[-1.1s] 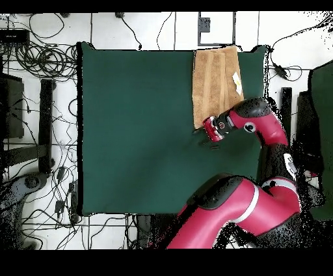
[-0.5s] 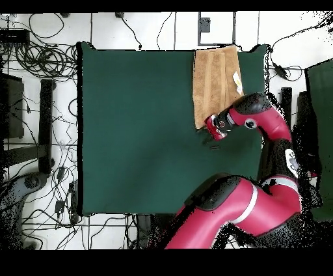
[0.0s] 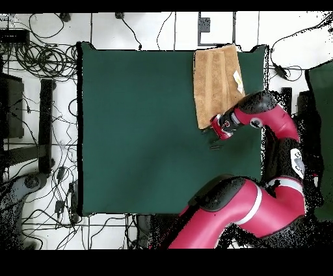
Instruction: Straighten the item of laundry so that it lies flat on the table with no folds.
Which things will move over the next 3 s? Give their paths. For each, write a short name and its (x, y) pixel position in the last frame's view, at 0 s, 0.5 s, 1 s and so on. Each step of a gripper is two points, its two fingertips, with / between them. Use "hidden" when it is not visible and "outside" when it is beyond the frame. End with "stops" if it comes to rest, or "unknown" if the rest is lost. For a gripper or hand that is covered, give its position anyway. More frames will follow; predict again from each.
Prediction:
gripper: (204, 133)/(209, 141) (208, 132)/(213, 140) (212, 131)/(217, 140) (214, 131)/(219, 139) stops

